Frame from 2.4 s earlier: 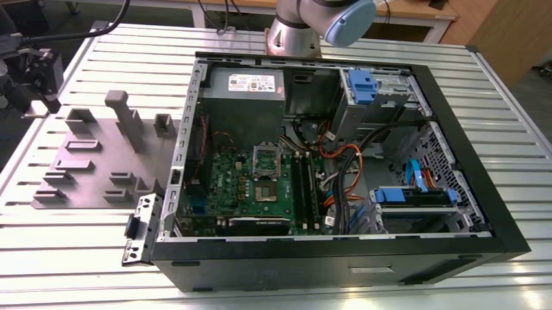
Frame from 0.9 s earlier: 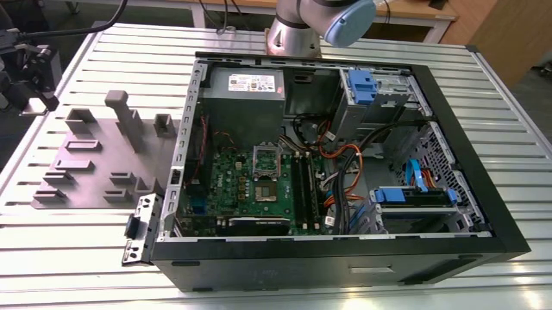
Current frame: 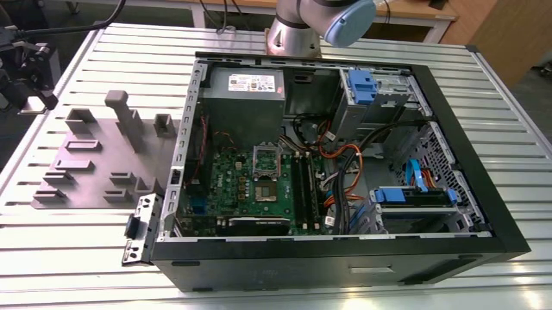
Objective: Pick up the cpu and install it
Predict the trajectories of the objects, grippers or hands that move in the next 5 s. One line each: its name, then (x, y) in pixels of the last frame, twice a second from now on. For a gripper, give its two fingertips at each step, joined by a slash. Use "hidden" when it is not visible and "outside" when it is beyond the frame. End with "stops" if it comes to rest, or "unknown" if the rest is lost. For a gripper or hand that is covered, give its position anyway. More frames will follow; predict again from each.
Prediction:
square silver CPU: (33, 105) (31, 104) (30, 102) (28, 101) (27, 99) (25, 97) (24, 95) (22, 93) (21, 92) stops
gripper: (56, 112)/(30, 112) (55, 111)/(29, 111) (54, 110)/(27, 110) (53, 108)/(26, 108) (51, 106)/(24, 106) (49, 104)/(22, 104) (48, 102)/(21, 102) (47, 101)/(19, 101) (45, 99)/(18, 99) stops

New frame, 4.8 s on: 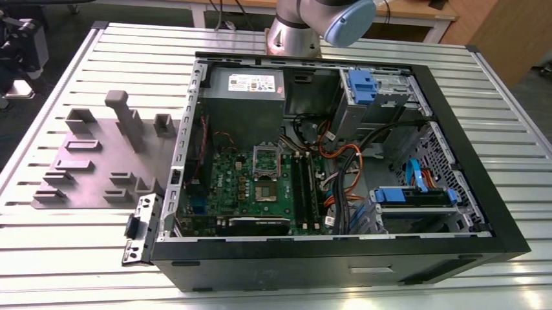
square silver CPU: (19, 90) (18, 88) (17, 86) (16, 84) (14, 83) (12, 82) (11, 80) (10, 79) stops
gripper: (43, 97)/(16, 97) (42, 95)/(14, 95) (41, 94)/(13, 94) (40, 93)/(12, 93) (39, 91)/(10, 91) (38, 90)/(9, 90) (37, 89)/(8, 89) (36, 88)/(7, 88) (35, 86)/(6, 86) stops

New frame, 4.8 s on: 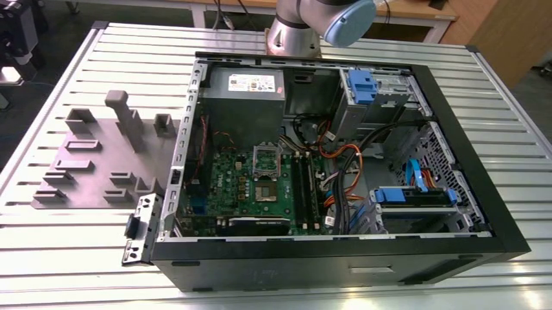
square silver CPU: (8, 76) (7, 75) (7, 75) (6, 74) (5, 73) (4, 72) (3, 71) (3, 69) stops
gripper: (33, 84)/(3, 84) (32, 83)/(3, 83) (32, 84)/(3, 83) (32, 84)/(3, 83) (31, 82)/(2, 82) (30, 82)/(1, 81) (29, 81)/outside (28, 79)/outside (27, 78)/outside stops

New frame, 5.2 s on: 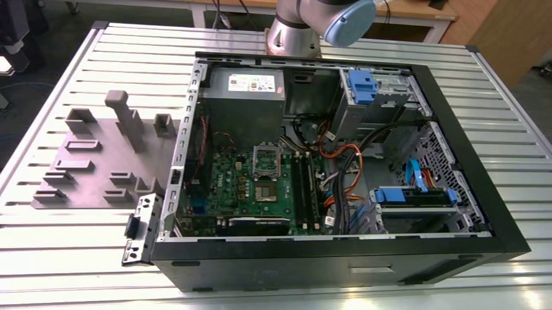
square silver CPU: (1, 65) (1, 64) (1, 64) (1, 63) (1, 63) (2, 62) (3, 62) (7, 62) (10, 62) (14, 62) (17, 62)
gripper: (25, 75)/outside (24, 74)/outside (22, 72)/outside (22, 71)/outside (22, 71)/outside (23, 71)/outside (28, 71)/outside (31, 71)/(1, 70) (34, 71)/(4, 70) (40, 71)/(10, 70) (41, 71)/(11, 70)

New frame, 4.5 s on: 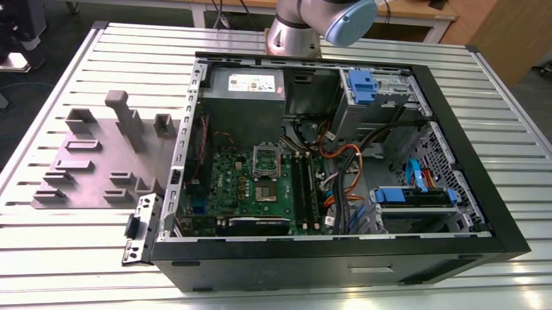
square silver CPU: (14, 62) (17, 62) (19, 62) (20, 63) (21, 64) (22, 64) (23, 64) (24, 64) stops
gripper: (40, 71)/(10, 70) (41, 71)/(11, 70) (45, 71)/(15, 71) (46, 72)/(16, 71) (46, 73)/(16, 72) (47, 73)/(17, 72) (48, 73)/(18, 72) stops

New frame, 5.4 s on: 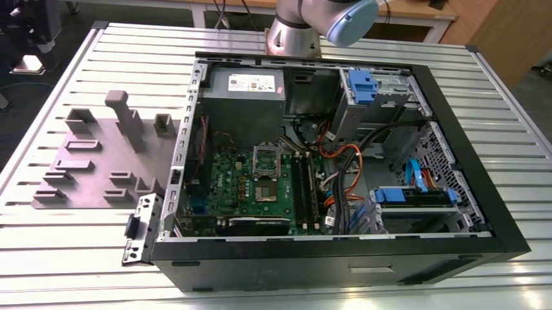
gripper: (54, 73)/(24, 72) (55, 74)/(25, 73) (56, 74)/(26, 73) (57, 74)/(27, 73) (58, 74)/(28, 73) (59, 74)/(29, 73) (60, 74)/(30, 73) (61, 74)/(31, 73) stops

